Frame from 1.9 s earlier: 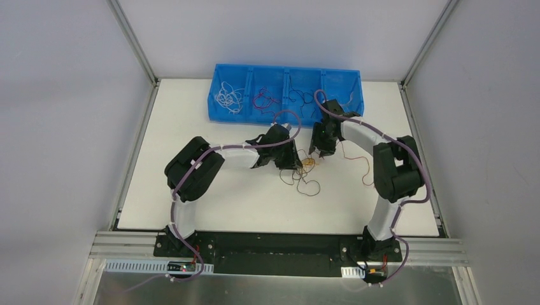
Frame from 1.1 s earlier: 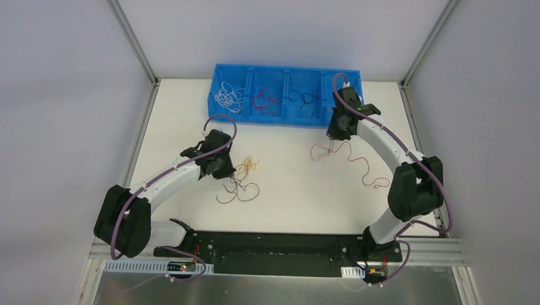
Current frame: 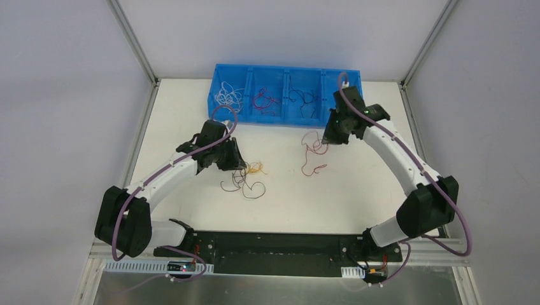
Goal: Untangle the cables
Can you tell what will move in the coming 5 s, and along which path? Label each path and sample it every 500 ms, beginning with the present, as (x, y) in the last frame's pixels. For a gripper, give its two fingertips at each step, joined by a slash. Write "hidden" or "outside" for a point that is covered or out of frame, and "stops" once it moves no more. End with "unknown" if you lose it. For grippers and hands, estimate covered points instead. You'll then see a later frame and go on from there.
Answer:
red cable: (315, 152) (320, 165) (321, 167) (321, 167) (322, 167) (324, 171) (327, 176) (329, 178) (332, 176) stops
black cable: (243, 183) (257, 180) (263, 179) stops
robot's left gripper: (243, 166)/(246, 166) (266, 163)/(281, 165) (289, 148)/(302, 158) (291, 154)/(306, 162) (304, 160)/(319, 164) (314, 165)/(324, 166) (317, 172)/(326, 174) (316, 173)/(319, 175) (311, 175)/(316, 177) (308, 178)/(319, 183) (311, 176)/(323, 181)
robot's right gripper: (324, 140)/(324, 141) (319, 154)/(331, 158) (334, 146)/(351, 155) (334, 156)/(347, 163) (331, 163)/(339, 168) (329, 170)/(330, 170) (327, 171)/(327, 171) (328, 170)/(329, 171) (333, 166)/(337, 169) (340, 160)/(348, 166) (345, 158)/(353, 165)

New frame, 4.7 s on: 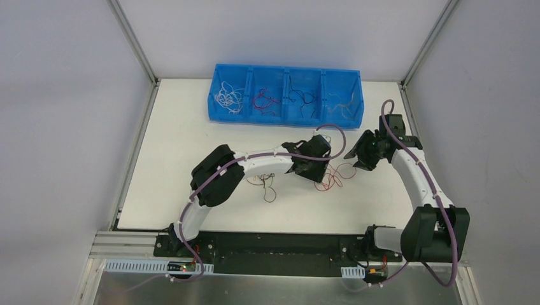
red cable: (333, 176) (333, 176) (333, 176) (330, 176) (293, 132) (268, 89) (265, 90) (266, 99) stops
black cable: (263, 179) (263, 179) (263, 179) (263, 179) (263, 179) (263, 179) (263, 179) (263, 179) (266, 180) (273, 186) (275, 187)
robot's left gripper: (310, 177)/(321, 181) (315, 176)/(326, 180) (318, 176)/(330, 180) (312, 176)/(313, 177) (277, 124)/(277, 124) (248, 71)/(248, 71) (244, 84)/(260, 85) (230, 145)/(249, 144) (238, 163)/(252, 161) (255, 162)/(260, 161) (259, 168)/(266, 168)
robot's right gripper: (345, 157)/(354, 164) (344, 158)/(352, 165) (345, 157)/(353, 165) (347, 157)/(355, 164) (347, 157)/(355, 164) (346, 157)/(353, 165) (337, 158)/(347, 166) (289, 178)/(304, 183) (261, 177)/(265, 178) (274, 187)/(274, 187) (274, 187)/(274, 187)

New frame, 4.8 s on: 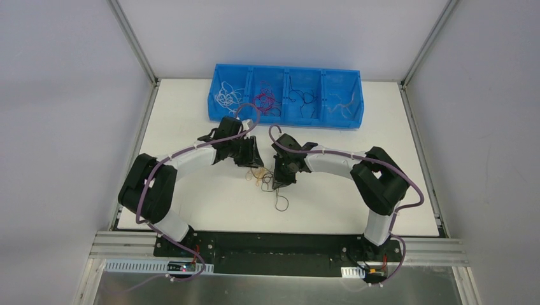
black cable: (274, 187) (275, 187) (300, 180) (320, 177) (319, 143) (311, 117) (303, 103) stops
yellow-orange cable: (257, 174) (258, 175) (256, 151) (225, 134) (226, 146) (234, 155) (241, 155) (255, 154) (268, 154) (276, 149) (276, 154)
robot's left gripper: (259, 165)/(264, 164) (261, 172)/(265, 171) (258, 142)/(259, 142) (223, 119)/(224, 119) (228, 141)/(229, 141) (233, 143)/(233, 143) (241, 146)/(241, 146) (256, 145)/(257, 145) (269, 144)/(269, 144) (257, 142)/(268, 136) (263, 155)/(273, 149)
robot's right gripper: (274, 187)/(274, 187) (276, 187)/(276, 187) (308, 182)/(308, 182) (332, 180)/(332, 180) (331, 159)/(331, 159) (319, 98)/(319, 98) (301, 88)/(313, 96) (280, 131)/(296, 138) (261, 155)/(274, 157) (277, 156)/(277, 156) (278, 163)/(278, 163)

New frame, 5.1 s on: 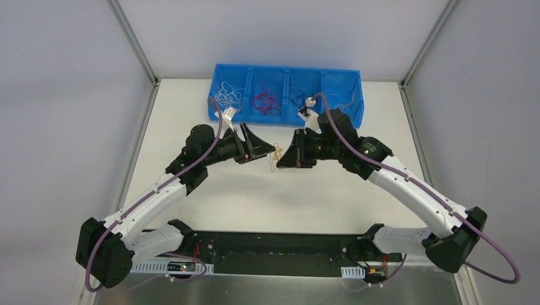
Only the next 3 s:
yellow-orange cable: (276, 156) (282, 152) (295, 149) (333, 106) (347, 90) (343, 95) (340, 99)
robot's left gripper: (266, 152)/(275, 147) (272, 146)/(273, 146) (257, 142)/(258, 142) (254, 145)/(267, 140) (251, 151)/(266, 146) (241, 139)/(258, 133) (235, 145)/(253, 137)
robot's right gripper: (277, 164)/(278, 164) (285, 156)/(285, 156) (318, 154)/(318, 154) (343, 111)/(343, 111) (355, 76)/(355, 76) (353, 79)/(353, 79) (342, 83)/(357, 98)

